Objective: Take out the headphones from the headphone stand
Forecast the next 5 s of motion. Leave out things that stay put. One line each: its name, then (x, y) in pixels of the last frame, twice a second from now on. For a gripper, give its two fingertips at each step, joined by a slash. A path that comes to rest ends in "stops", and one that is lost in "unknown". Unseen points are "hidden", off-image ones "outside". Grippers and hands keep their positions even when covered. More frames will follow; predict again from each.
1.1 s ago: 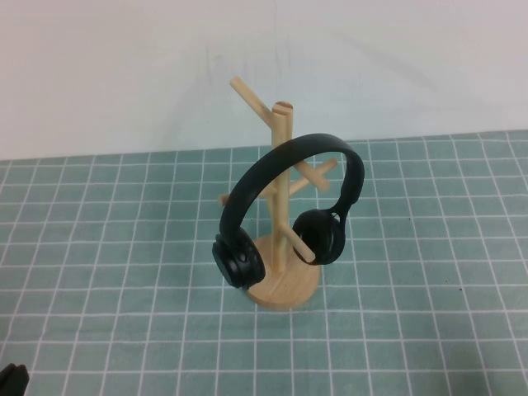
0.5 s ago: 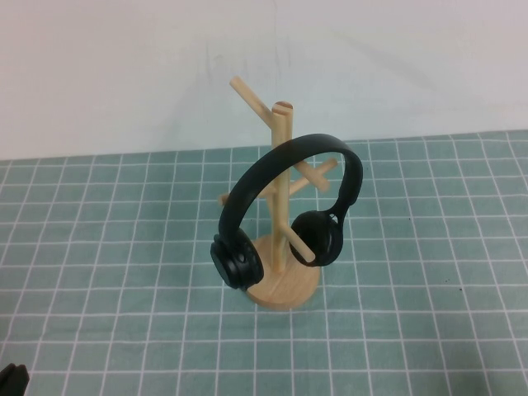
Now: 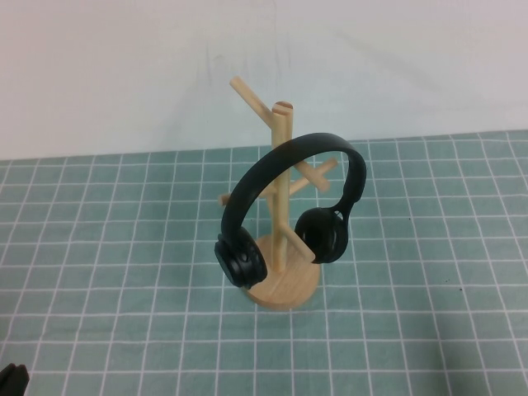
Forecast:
black headphones: (290, 210) (289, 211) (288, 211) (289, 211) (290, 210) (289, 210) (287, 208) (285, 206) (356, 235) (427, 263) (476, 286)
right gripper: outside outside outside outside outside (383, 237)/(373, 193) (354, 224)/(346, 196) (325, 211)/(318, 198) outside outside outside

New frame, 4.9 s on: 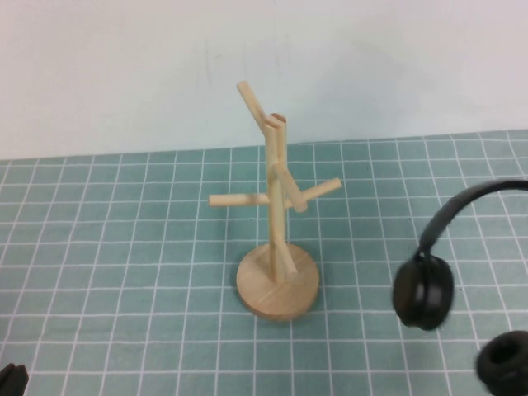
black headphones: (483, 286) (446, 285) (440, 286) stops
right gripper: outside (461, 245)/(504, 276) (482, 180)/(519, 205) outside outside outside outside outside outside outside outside

